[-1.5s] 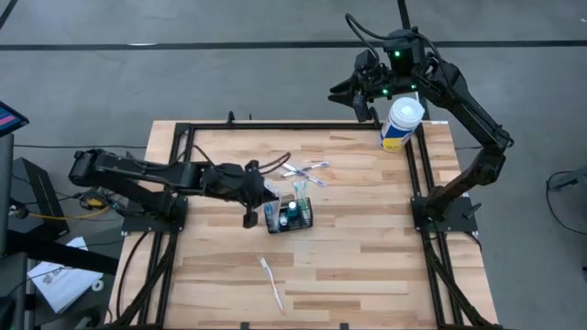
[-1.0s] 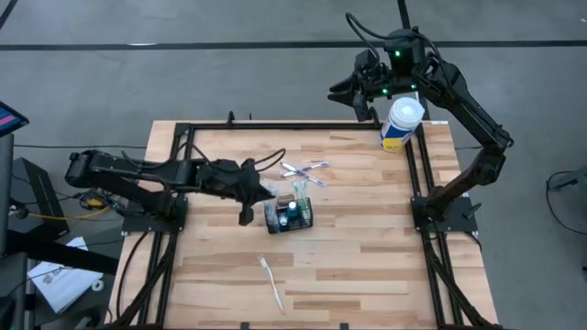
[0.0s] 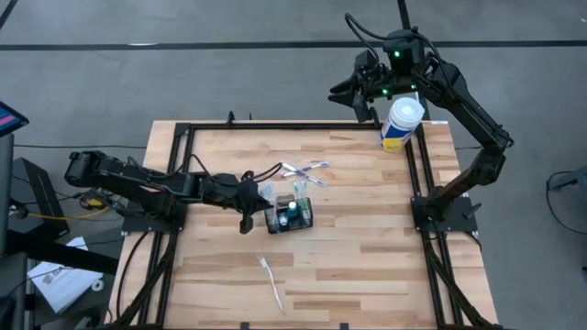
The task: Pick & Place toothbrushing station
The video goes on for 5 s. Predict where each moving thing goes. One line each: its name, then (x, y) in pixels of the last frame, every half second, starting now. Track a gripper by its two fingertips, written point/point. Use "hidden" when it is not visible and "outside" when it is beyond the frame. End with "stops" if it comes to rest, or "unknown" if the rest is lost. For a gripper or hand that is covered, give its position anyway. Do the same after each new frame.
robot's left gripper: (273, 206)/(273, 206) (271, 210)/(271, 210) (267, 223)/(266, 225) (268, 217)/(265, 231) (249, 208)/(252, 220) (239, 234)/(251, 232) (251, 250)/(263, 244) (252, 256)/(264, 250) (251, 261)/(264, 255) (260, 248)/(265, 245) (266, 244)/(266, 244)
robot's right gripper: (328, 98)/(330, 92) (328, 98)/(330, 92) (327, 96)/(329, 90) (327, 97)/(329, 88) (331, 97)/(333, 86) (356, 87)/(358, 75) (369, 90)/(371, 77) (372, 86)/(373, 74) (371, 85)/(372, 73) (371, 84)/(372, 72) (371, 80)/(372, 69)

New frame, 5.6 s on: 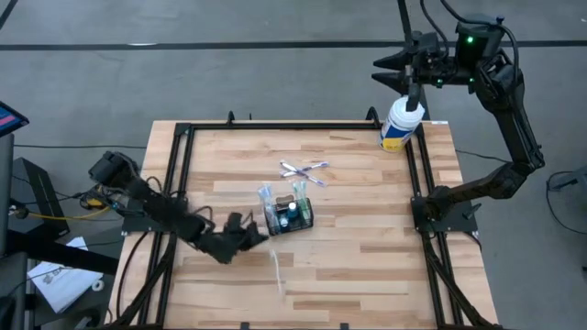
wrapped white and pink toothbrush: (277, 269) (262, 221) (258, 208) (263, 205) (273, 212) (277, 215) (279, 220) stops
robot's left gripper: (269, 239)/(269, 239) (254, 202)/(254, 202) (240, 186)/(240, 186) (252, 189)/(252, 189) (264, 196)/(264, 196) (271, 209)/(271, 209) (279, 217)/(279, 217) (284, 219)/(284, 219) (283, 222)/(285, 224) (279, 210)/(283, 220) (228, 141)/(226, 154)
robot's right gripper: (371, 76)/(372, 66) (373, 59)/(375, 50) (373, 56)/(374, 48) (368, 59)/(369, 52) (368, 60)/(369, 52) (368, 60)/(369, 52) (368, 61)/(369, 53) (367, 65)/(368, 57) (367, 66)/(368, 57) (367, 66)/(368, 53) (356, 89)/(360, 78)

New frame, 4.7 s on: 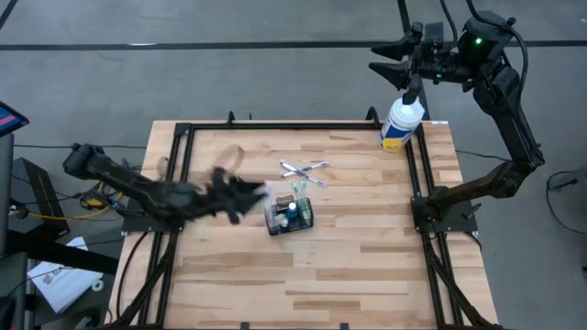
robot's left gripper: (268, 186)/(270, 196) (212, 127)/(212, 140) (217, 132)/(220, 143) (220, 135)/(223, 145) (227, 144)/(230, 154) (230, 150)/(232, 161) (231, 152)/(233, 164) stops
robot's right gripper: (368, 64)/(370, 50) (346, 110)/(349, 102) (332, 155)/(335, 149) (324, 167)/(327, 160) (327, 176)/(332, 169) (321, 185)/(328, 178) (318, 186)/(325, 179) (318, 191)/(325, 185) (318, 189)/(324, 184) (319, 187)/(323, 184) (320, 189)/(320, 189)

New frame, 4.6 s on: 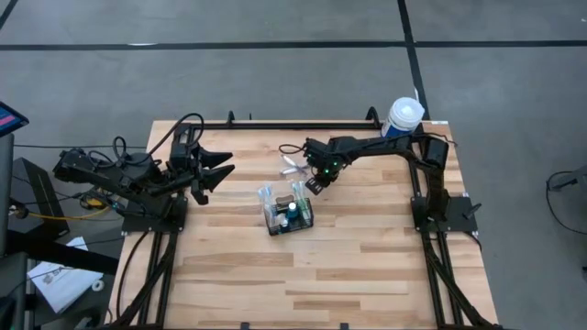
wrapped purple toothbrush: (301, 171) (292, 169) (284, 167) (275, 165) (274, 166) (273, 168) (271, 167) (271, 166) (271, 164) (270, 161) (260, 167)
robot's left gripper: (233, 154)/(234, 165) (233, 154)/(234, 166) (239, 154)/(243, 167) (244, 144)/(251, 159) (257, 150)/(261, 163) (250, 137)/(256, 149) (255, 143)/(258, 150) (258, 147)/(259, 149) (256, 145)/(256, 145) (254, 144)/(254, 144) (254, 137)/(254, 137)
robot's right gripper: (320, 186)/(321, 185) (320, 187)/(320, 187) (305, 171)/(305, 171) (293, 187)/(293, 187) (289, 183)/(289, 183) (289, 192)/(289, 192) (288, 188)/(288, 188) (289, 188)/(289, 188) (288, 189)/(288, 189) (300, 166)/(292, 170) (301, 159)/(291, 159)

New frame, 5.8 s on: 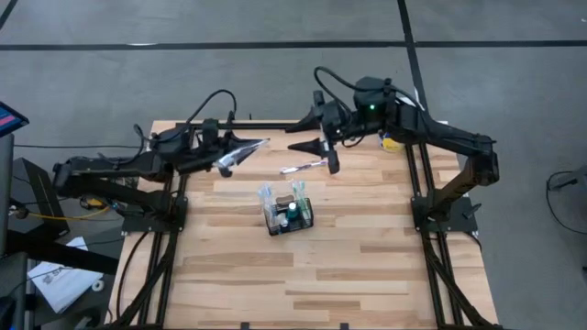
wrapped purple toothbrush: (241, 153) (261, 158) (267, 159) (267, 161) (265, 162) (267, 160) (272, 153) (288, 135) (297, 120) (323, 125) (357, 147)
robot's left gripper: (262, 141)/(262, 141) (283, 154)/(283, 154) (285, 154)/(285, 154) (288, 161)/(288, 161) (288, 162)/(288, 162) (288, 163)/(288, 163) (288, 162)/(288, 162) (286, 145)/(286, 151) (248, 141)/(251, 147) (240, 140)/(244, 147) (239, 137)/(243, 144)
robot's right gripper: (288, 147)/(286, 133) (283, 161)/(279, 146) (281, 165)/(277, 151) (265, 169)/(261, 156) (265, 167)/(262, 157) (267, 169)/(264, 162) (267, 161)/(267, 161) (290, 131)/(290, 131) (300, 114)/(300, 114) (315, 105)/(315, 105) (362, 148)/(362, 148)

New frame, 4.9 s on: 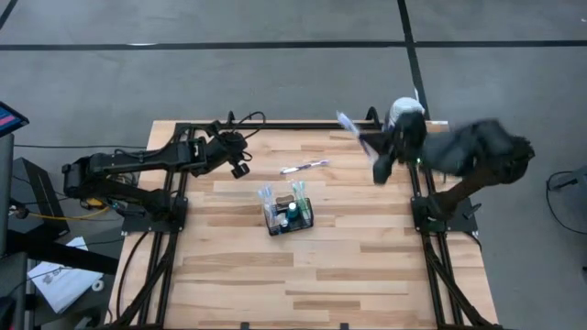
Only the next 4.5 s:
wrapped purple toothbrush: (357, 137) (356, 189) (325, 200) (321, 195) (318, 194) (316, 192) (314, 191) (309, 197) (306, 202) (312, 196)
robot's left gripper: (239, 138)/(244, 145) (236, 133)/(240, 140) (243, 133)/(247, 139) (245, 131)/(250, 137) stops
robot's right gripper: (360, 134)/(360, 134) (363, 185)/(363, 185) (328, 196)/(328, 196) (324, 189)/(324, 189) (318, 192)/(318, 192) (320, 187)/(320, 187) (316, 188)/(316, 188) (311, 195)/(311, 195) (309, 202)/(309, 202) (316, 191)/(316, 191)

